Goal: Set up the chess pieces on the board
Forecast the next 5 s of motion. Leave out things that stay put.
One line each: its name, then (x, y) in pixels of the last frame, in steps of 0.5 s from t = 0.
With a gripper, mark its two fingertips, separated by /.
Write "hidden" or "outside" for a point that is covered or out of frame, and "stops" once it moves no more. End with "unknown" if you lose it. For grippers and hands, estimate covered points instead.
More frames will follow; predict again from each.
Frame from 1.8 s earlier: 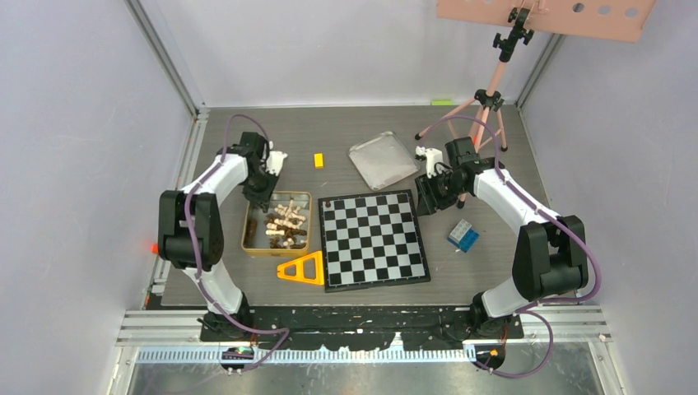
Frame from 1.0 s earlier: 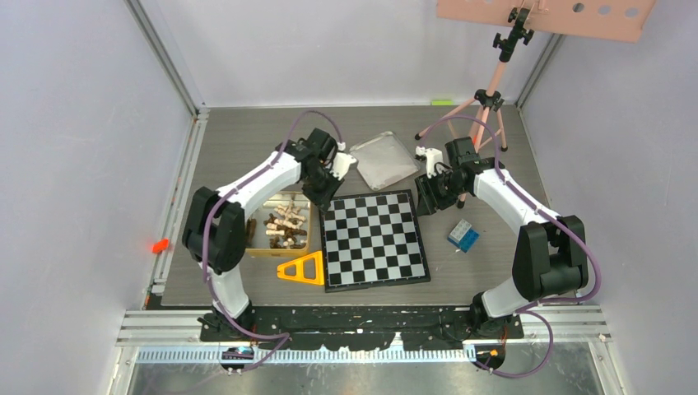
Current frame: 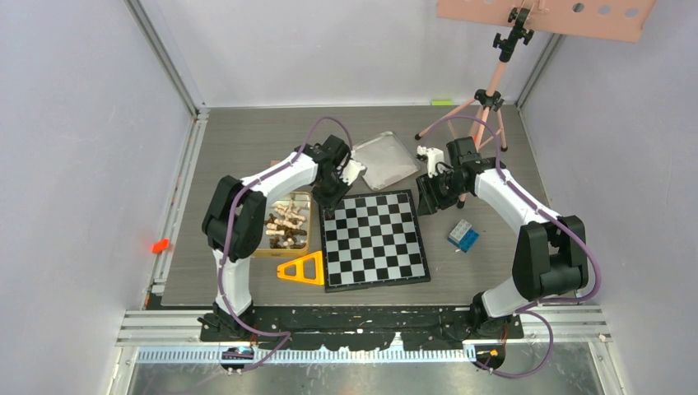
dark brown chess piece: (287, 230) (287, 230) (287, 230) (287, 230) (287, 230) (287, 230) (287, 230) hidden hidden (323, 175) (312, 166)
cream chess piece: (284, 226) (284, 226) hidden hidden hidden hidden hidden hidden (298, 209) (321, 183) (312, 175)
robot's left gripper: (329, 211)/(331, 213) (324, 207)/(335, 217) (288, 200)/(299, 210) (274, 219)/(281, 228) (281, 220)/(286, 227) (284, 224)/(287, 231) (285, 226)/(287, 230) (287, 216)/(290, 219) (298, 197)/(301, 199) (330, 169)/(333, 169) (312, 158)/(314, 157)
robot's right gripper: (419, 213)/(429, 208) (419, 213)/(429, 209) (419, 214)/(429, 209) (419, 214)/(429, 209) (419, 216)/(429, 212) (419, 218)/(428, 213) (419, 218)/(428, 214) (418, 219)/(428, 214) (411, 210)/(419, 206) (357, 192)/(366, 183) (316, 182)/(325, 176)

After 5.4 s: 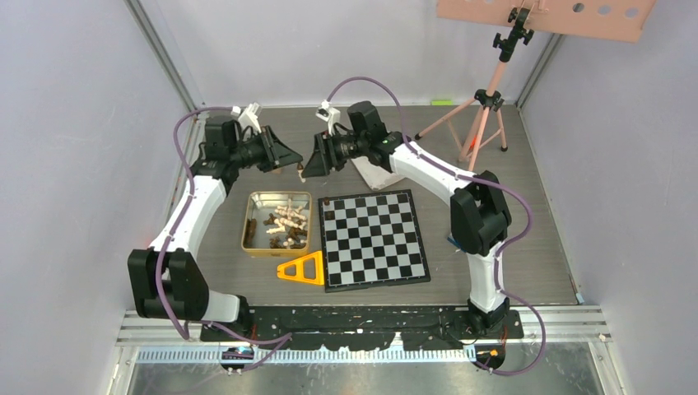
dark brown chess piece: (300, 166) (290, 167) (279, 169) (285, 168) (294, 167) hidden (404, 195) stops
cream chess piece: (301, 175) (291, 174) (281, 174) (279, 193) (278, 218) (278, 219) hidden hidden hidden hidden hidden
robot's left gripper: (298, 158)/(301, 157) (282, 159)/(284, 157) (277, 164)/(279, 162) (253, 163)/(255, 161) (285, 157)/(288, 157) (373, 178)/(376, 181) (406, 183)/(408, 185) (407, 190)/(409, 192) stops
robot's right gripper: (302, 176)/(309, 171) (286, 186)/(292, 182) (280, 184)/(283, 183) (277, 200)/(283, 196) (302, 196)/(317, 186) (405, 180)/(423, 172) (436, 195)/(457, 188) stops

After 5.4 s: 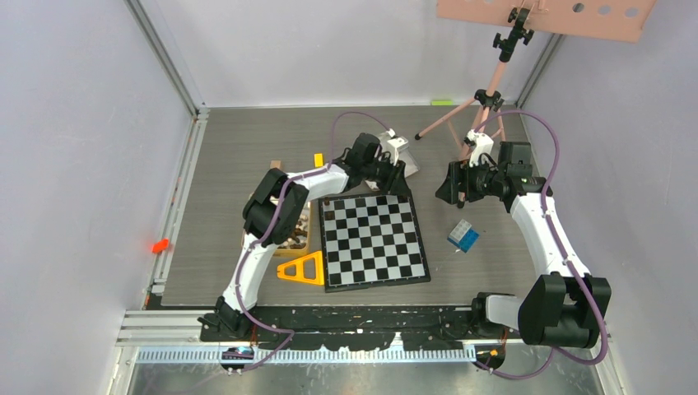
robot's left gripper: (407, 189)/(411, 193) (409, 191)/(411, 193) (407, 191)/(409, 194) (407, 192)/(409, 194) (398, 191)/(406, 199) (369, 159)/(384, 172) (283, 192)/(299, 205) (260, 213)/(271, 224) (255, 213)/(261, 224) (257, 212)/(262, 223) (262, 214)/(264, 223)
robot's right gripper: (437, 194)/(457, 188) (437, 194)/(456, 189) (436, 194)/(456, 189) (436, 195)/(455, 190) (436, 195)/(455, 190) (435, 195)/(454, 190) (435, 196)/(455, 191) (435, 199)/(454, 193) (435, 201)/(453, 197) (434, 204)/(452, 200) (433, 206)/(451, 202)

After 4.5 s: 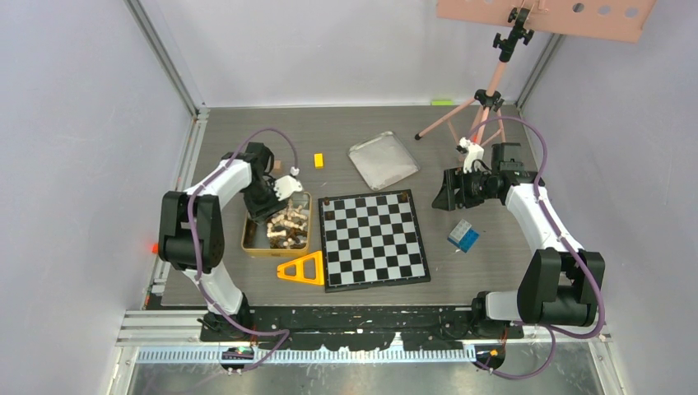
dark brown chess pawn: hidden hidden (262, 217) (290, 210) (338, 197) hidden hidden hidden hidden hidden hidden
robot's left gripper: (258, 211)/(262, 223) (262, 215)/(264, 224) (263, 220)/(263, 221) (266, 214)/(267, 215) (333, 200)/(334, 201) (354, 207)/(355, 207) (356, 206)/(357, 206) (356, 207)/(357, 207) (350, 198)/(355, 202) (353, 182)/(356, 194) (359, 169)/(361, 179)
robot's right gripper: (434, 205)/(452, 200) (433, 206)/(451, 202) (433, 207)/(451, 204) (430, 205)/(447, 202) (387, 192)/(398, 185) (361, 196)/(369, 193) (356, 203)/(361, 201) (358, 202)/(360, 201) (366, 191)/(368, 190) (363, 174)/(364, 175) (361, 172)/(362, 173)

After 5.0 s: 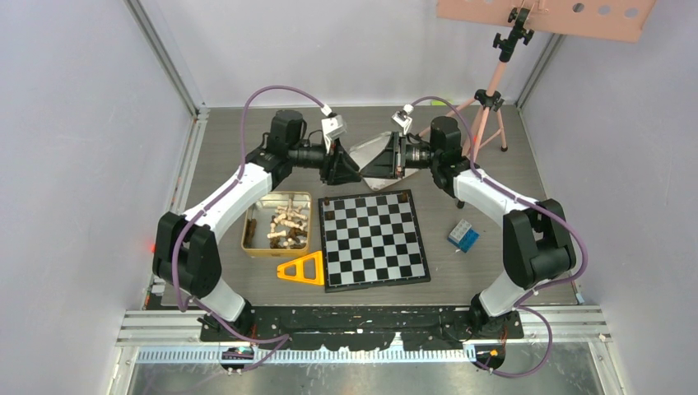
dark brown chess pawn: hidden hidden (350, 187) hidden hidden hidden hidden hidden (339, 214) stops
robot's left gripper: (359, 169)/(361, 178) (361, 174)/(361, 176) (338, 197)/(339, 198) (343, 207)/(343, 210) (333, 214)/(333, 217) (336, 212)/(336, 217) (337, 211)/(337, 218) (338, 213)/(338, 216) (340, 214)/(340, 217) (341, 211)/(342, 217) (339, 195)/(341, 206)
robot's right gripper: (361, 173)/(362, 174) (363, 172)/(364, 174) (403, 163)/(409, 167) (418, 178)/(426, 180) (424, 178)/(431, 180) stops

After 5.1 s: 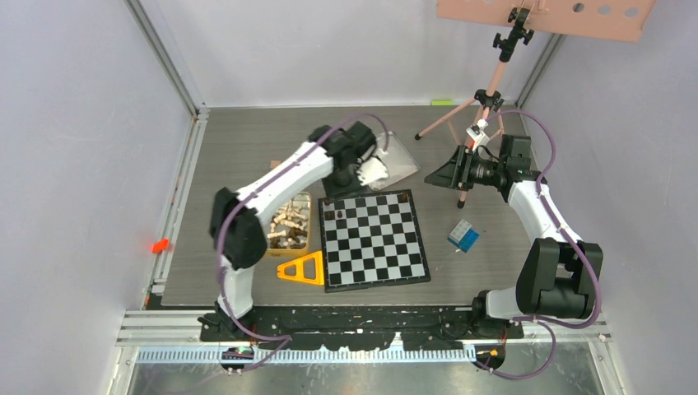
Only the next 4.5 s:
robot's left gripper: (327, 189)/(331, 201) (262, 216)/(272, 224) (264, 213)/(272, 219) (268, 214)/(276, 218) (270, 216)/(278, 220) (267, 217)/(271, 219) (261, 212)/(265, 214) (278, 218)/(280, 221) (285, 225)/(287, 229) (287, 222)/(289, 226)
robot's right gripper: (426, 179)/(433, 181) (426, 179)/(433, 181) (427, 179)/(434, 181) (427, 180)/(434, 182) (428, 180)/(434, 182) (428, 181)/(434, 183) (428, 181)/(434, 183) (402, 190)/(409, 190) (334, 205)/(340, 202) (300, 215)/(307, 212)

